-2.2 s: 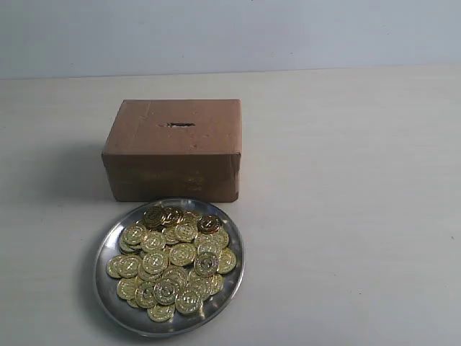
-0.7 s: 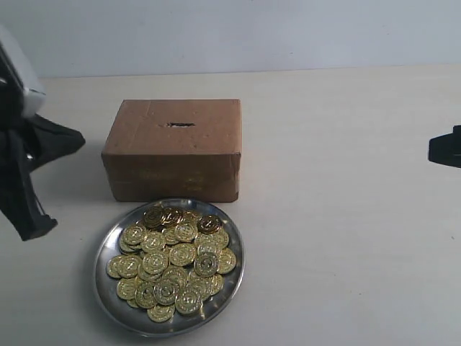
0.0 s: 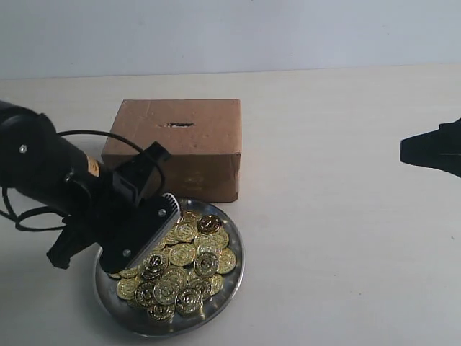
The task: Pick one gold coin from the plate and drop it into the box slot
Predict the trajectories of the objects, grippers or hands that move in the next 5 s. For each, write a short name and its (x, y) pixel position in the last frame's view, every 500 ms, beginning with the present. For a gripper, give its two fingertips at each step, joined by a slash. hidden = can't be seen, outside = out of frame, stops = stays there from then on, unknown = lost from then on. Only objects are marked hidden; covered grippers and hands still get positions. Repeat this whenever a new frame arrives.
robot's left gripper: (151, 226)/(151, 227) (151, 242)/(150, 242) (171, 227)/(131, 258) (179, 227)/(139, 255) (175, 248)/(136, 271) (177, 247)/(144, 267) (179, 247)/(141, 270) (179, 248)/(142, 270) (176, 250)/(144, 269) (174, 251)/(146, 268) (176, 239)/(148, 258)
robot's right gripper: (400, 153)/(400, 153) (394, 153)/(394, 153) stops

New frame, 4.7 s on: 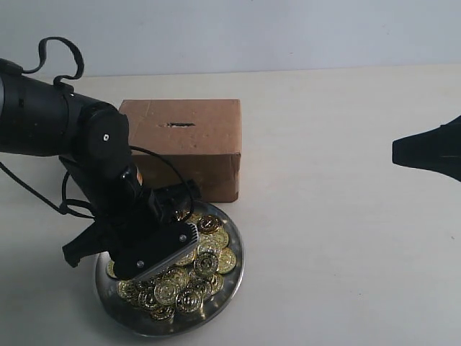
gold coin: hidden hidden (158, 177) (158, 166) (158, 155) (166, 145) (182, 119) (201, 81) hidden hidden hidden
robot's left gripper: (175, 248)/(146, 265) (176, 209)/(151, 233) (165, 144)/(153, 181) (165, 149)/(156, 189) (166, 128)/(159, 170) (170, 120)/(165, 163) (178, 116)/(175, 159) (92, 71)/(109, 135) (53, 179)/(58, 193) stops
robot's right gripper: (391, 154)/(391, 154) (379, 153)/(379, 153) (293, 154)/(293, 154) (155, 120)/(182, 134) (147, 130)/(176, 143) (153, 129)/(182, 141) (166, 133)/(168, 134) (197, 79)/(198, 79) (173, 97)/(173, 96) (172, 114)/(172, 114) (175, 124)/(175, 123)

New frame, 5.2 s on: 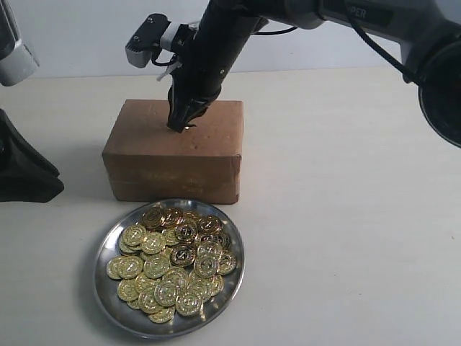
robot's left gripper: (55, 179)/(59, 192) (54, 90)/(54, 90) outside outside outside outside stops
robot's right gripper: (174, 126)/(177, 120) outside outside (449, 130)/(449, 130) (436, 200)/(437, 200) (436, 203)/(436, 203) outside outside outside outside outside

